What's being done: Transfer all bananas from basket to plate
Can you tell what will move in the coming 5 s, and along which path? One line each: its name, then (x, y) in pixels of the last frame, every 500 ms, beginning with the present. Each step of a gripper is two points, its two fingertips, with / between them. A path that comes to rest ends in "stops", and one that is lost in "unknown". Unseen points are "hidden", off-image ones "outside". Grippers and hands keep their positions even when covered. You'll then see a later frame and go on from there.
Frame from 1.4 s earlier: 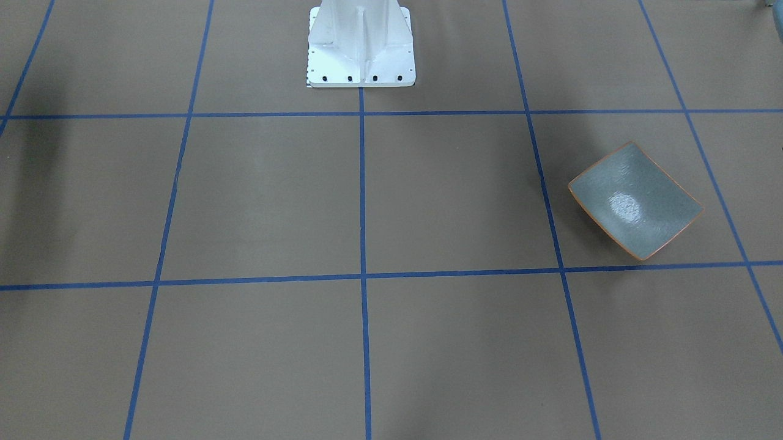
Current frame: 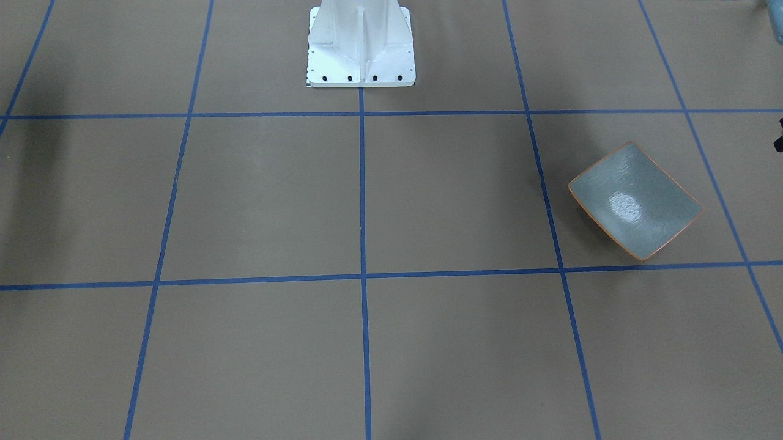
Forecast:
robot's left gripper: outside/(778, 148) outside/(776, 148) outside/(773, 148) outside/(773, 148) outside/(772, 147) outside/(772, 147) outside/(772, 145) outside/(772, 144) outside/(771, 145) (761, 165)/(718, 155) (670, 184)/(629, 169)
robot's right gripper: outside outside outside outside outside outside outside outside outside outside (140, 227)/(120, 227)

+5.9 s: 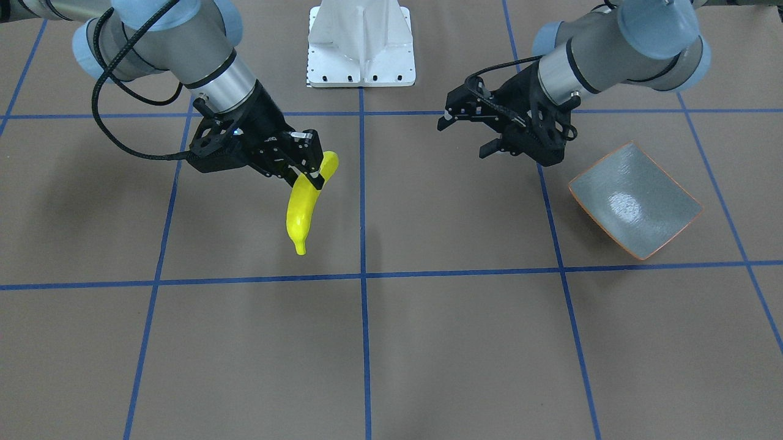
small yellow banana: (305, 202) (344, 178) (381, 156) (385, 148) (389, 149) (394, 150) (418, 156) (523, 176) (628, 196) (668, 206) (655, 208)
robot's left gripper: (478, 153)/(440, 127) (435, 140)/(400, 105) (412, 141)/(382, 102) (408, 139)/(380, 99) (401, 134)/(381, 106) (397, 128)/(385, 111) (420, 133)/(408, 118) (545, 161)/(534, 152) (651, 180)/(637, 172) (669, 192)/(655, 185) (670, 194)/(656, 187)
robot's right gripper: (320, 186)/(302, 188) (371, 161)/(354, 165) (393, 140)/(376, 144) (397, 129)/(380, 134) (400, 124)/(382, 130) (403, 119)/(375, 129) (371, 115)/(332, 130) (292, 156)/(258, 162) (247, 184)/(215, 185) (224, 195)/(191, 195) (216, 198)/(183, 197)

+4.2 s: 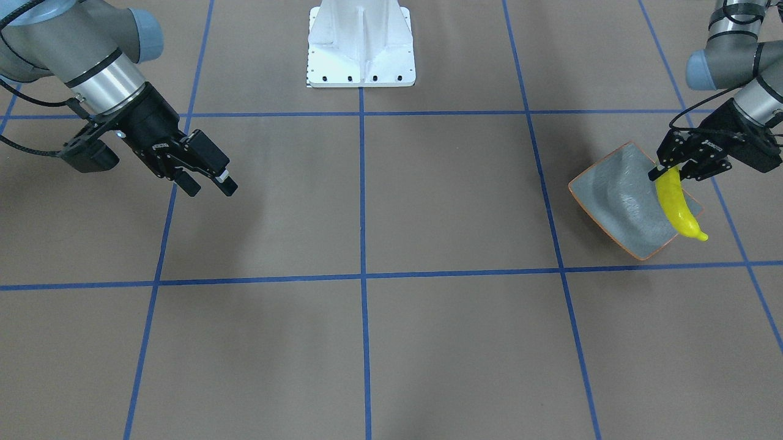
small yellow banana: (675, 205) (662, 207) (649, 209) (636, 211) stops
robot's left gripper: (664, 185)/(650, 178) (670, 193)/(655, 187) (670, 194)/(655, 187) (672, 194)/(648, 183) (675, 194)/(644, 180) (675, 192)/(644, 177) (679, 194)/(648, 179) (681, 196)/(648, 180) stops
robot's right gripper: (232, 192)/(199, 192) (219, 197)/(186, 196) (214, 199)/(181, 198) (211, 201)/(179, 199) (187, 207)/(155, 204) (96, 207)/(57, 205) outside outside outside outside outside

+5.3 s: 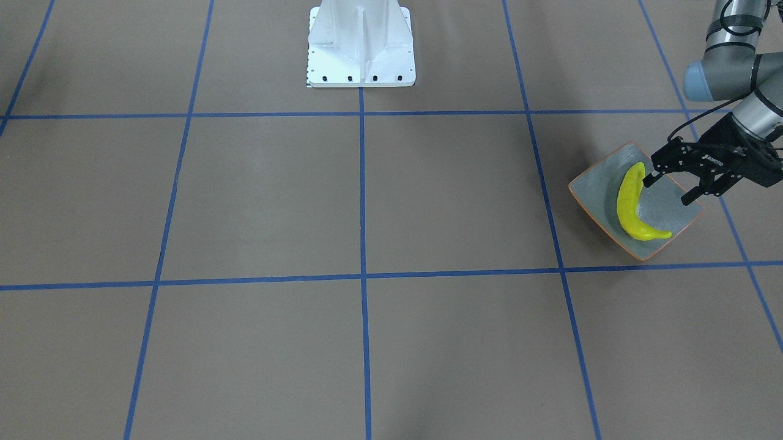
large yellow banana: hidden hidden hidden hidden (65, 242) (160, 222) (254, 203) (288, 189) (298, 177) (306, 172) (340, 174)
robot's left gripper: (681, 202)/(645, 185) (677, 205)/(642, 190) (660, 213)/(626, 197) (575, 217)/(542, 196) (455, 198)/(422, 171) (375, 172)/(339, 139) (334, 150)/(298, 115) (328, 145)/(292, 109) (323, 142)/(289, 107) (319, 139)/(288, 108) (309, 131)/(293, 114)
robot's right gripper: outside outside outside outside (119, 236)/(101, 238) (229, 215)/(210, 216) (283, 193)/(264, 195) (303, 172)/(284, 175) (313, 157)/(294, 162) (318, 149)/(300, 156) (319, 147)/(300, 155)

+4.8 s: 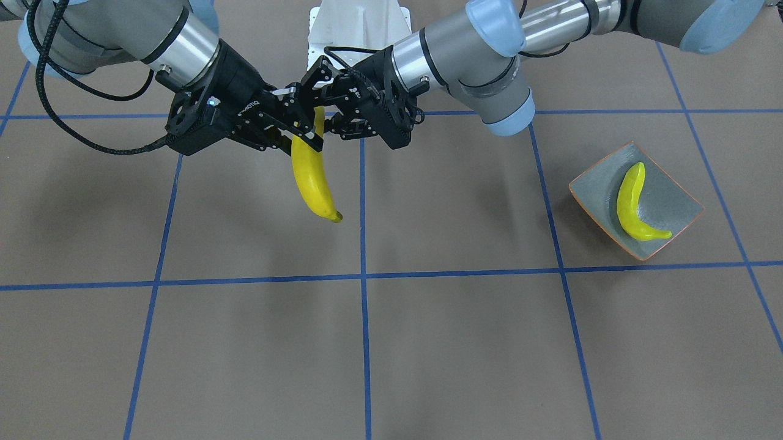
large yellow banana: (311, 169) (375, 179) (439, 190) (502, 197) (561, 192) (603, 189) (617, 189) (631, 188) (624, 194) (615, 201) (615, 201)
robot's left gripper: (311, 133)/(292, 114) (311, 132)/(295, 116) (366, 148)/(352, 135) (514, 170)/(501, 157) (585, 165)/(573, 151) (617, 153)/(605, 141) (620, 155)/(608, 144) (626, 165)/(613, 153) (625, 171)/(612, 159) (631, 177)/(611, 161) (642, 184)/(609, 158)
robot's right gripper: (319, 148)/(301, 155) (323, 140)/(291, 155) (287, 140)/(247, 160) (219, 168)/(180, 181) (174, 190)/(134, 201) (168, 197)/(127, 208) (167, 197)/(125, 208) (166, 198)/(125, 208) (166, 197)/(125, 208) (160, 197)/(119, 208) (147, 193)/(106, 204)

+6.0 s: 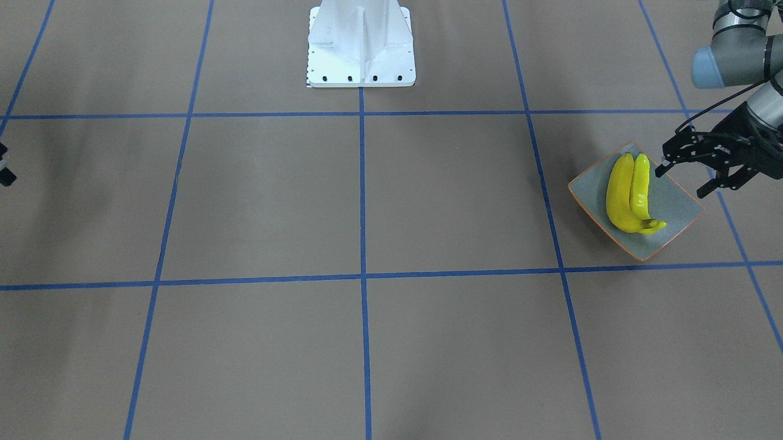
robot's left gripper: (705, 196)/(665, 179) (705, 193)/(666, 176) (706, 191)/(668, 174) (706, 190)/(668, 174) (709, 192)/(670, 176) (710, 193)/(671, 178) (711, 194)/(672, 179) (711, 195)/(671, 180) (709, 196)/(670, 181) (700, 209)/(660, 194) (648, 236)/(611, 223)

